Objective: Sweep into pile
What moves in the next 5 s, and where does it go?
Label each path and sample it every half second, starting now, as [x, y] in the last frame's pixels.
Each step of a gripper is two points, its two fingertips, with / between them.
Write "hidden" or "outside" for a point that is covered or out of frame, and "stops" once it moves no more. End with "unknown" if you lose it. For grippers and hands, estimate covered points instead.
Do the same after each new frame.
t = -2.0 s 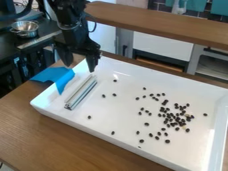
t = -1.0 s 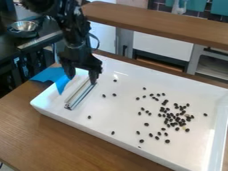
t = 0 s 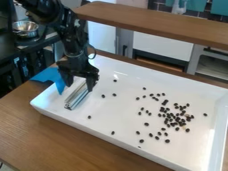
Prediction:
silver metal bar: [81, 92] [83, 93] [92, 94] [114, 97] [135, 101] [161, 106] [185, 112] [174, 106] [142, 92] [114, 83] [103, 92]
dark beans: [167, 116] [167, 116] [167, 116] [168, 116] [169, 116] [176, 117] [193, 119] [201, 119] stops
black robot gripper: [69, 86]/[90, 91] [75, 90]/[89, 94] [86, 94]/[98, 96] [108, 98]/[120, 100] [129, 102]/[141, 104] [154, 107]/[169, 110] [178, 112]/[193, 114] [167, 106]/[182, 108] [136, 92]/[149, 95] [109, 83]/[120, 86] [99, 91]/[109, 96]

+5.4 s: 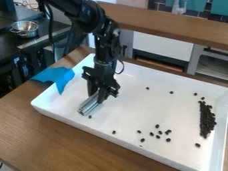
silver metal bar: [95, 99] [105, 105] [114, 111] [124, 117] [144, 129] [169, 136] [193, 140] [162, 101] [128, 74] [104, 74] [90, 81]
dark beans: [202, 119] [202, 119] [202, 119] [202, 120] [202, 120] [204, 121] [206, 123] stops
black robot gripper: [91, 98]/[100, 103] [100, 105]/[109, 110] [109, 112]/[119, 117] [117, 119]/[129, 124] [137, 129]/[150, 135] [162, 135]/[177, 140] [185, 139]/[202, 142] [155, 102]/[170, 103] [122, 76]/[134, 76] [99, 75]/[110, 77] [84, 81]/[94, 84]

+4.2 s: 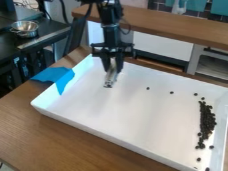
silver metal bar: [113, 70] [98, 77] [91, 81] [100, 83] [116, 88] [139, 95] [166, 104] [188, 111] [149, 87] [121, 75] [116, 79]
black robot gripper: [107, 72]/[119, 72] [93, 78]/[103, 80] [85, 80]/[95, 84] [95, 83]/[105, 86] [111, 89]/[121, 92] [133, 96]/[145, 99] [159, 104]/[172, 107] [182, 112]/[195, 115] [143, 88]/[155, 89] [115, 76]/[126, 77] [111, 79]/[121, 82]

